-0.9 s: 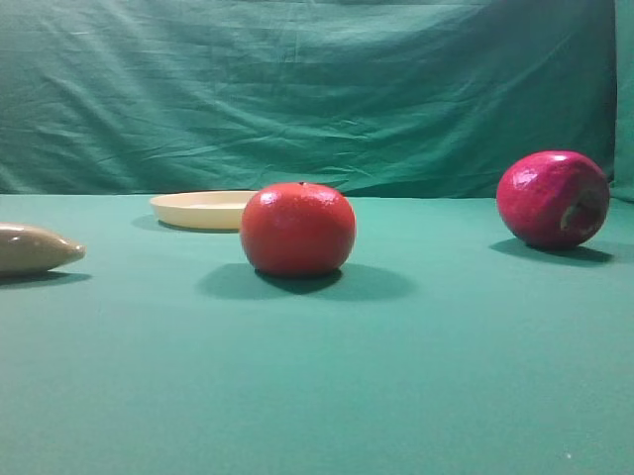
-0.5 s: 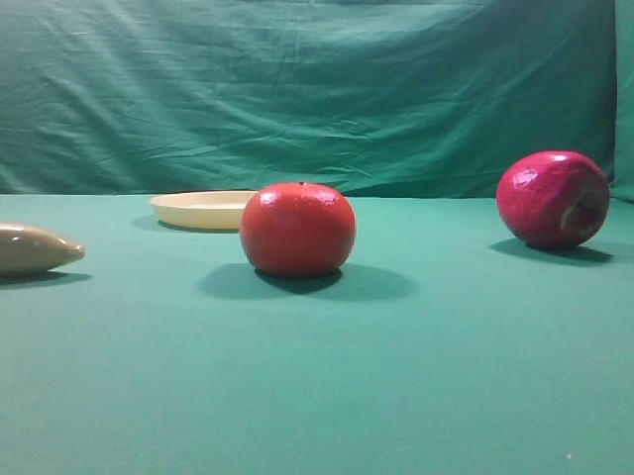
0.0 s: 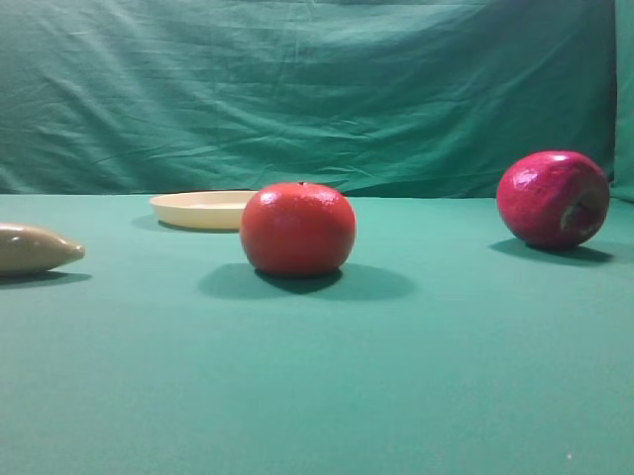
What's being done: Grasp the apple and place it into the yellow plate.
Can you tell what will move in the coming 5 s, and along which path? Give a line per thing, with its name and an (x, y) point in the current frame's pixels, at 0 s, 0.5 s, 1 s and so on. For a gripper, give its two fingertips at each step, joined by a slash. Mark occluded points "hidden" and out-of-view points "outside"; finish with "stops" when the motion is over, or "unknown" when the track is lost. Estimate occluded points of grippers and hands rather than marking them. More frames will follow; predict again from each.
dark red apple: (553, 200) (553, 200) (553, 200) (553, 200) (553, 200) (553, 200) (553, 200) (549, 199) (537, 192) (440, 70) (308, 91)
black robot gripper: outside outside outside outside outside outside (518, 89)/(586, 91) (490, 169)/(579, 168) (493, 213)/(588, 196) (400, 88)/(478, 82) (268, 106)/(339, 104)

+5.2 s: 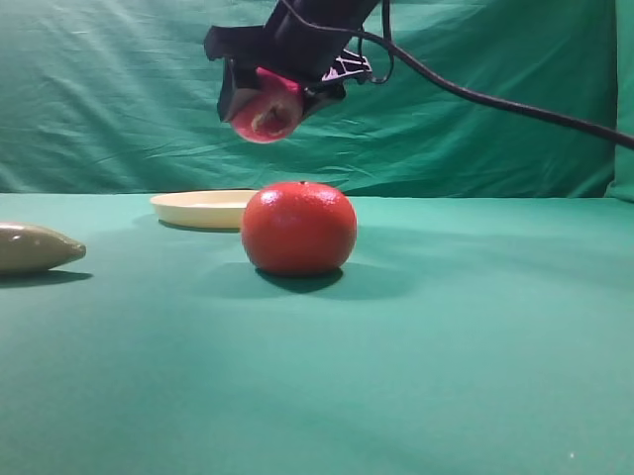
dark red apple: (265, 105) (254, 175) (250, 178) (258, 178) stops

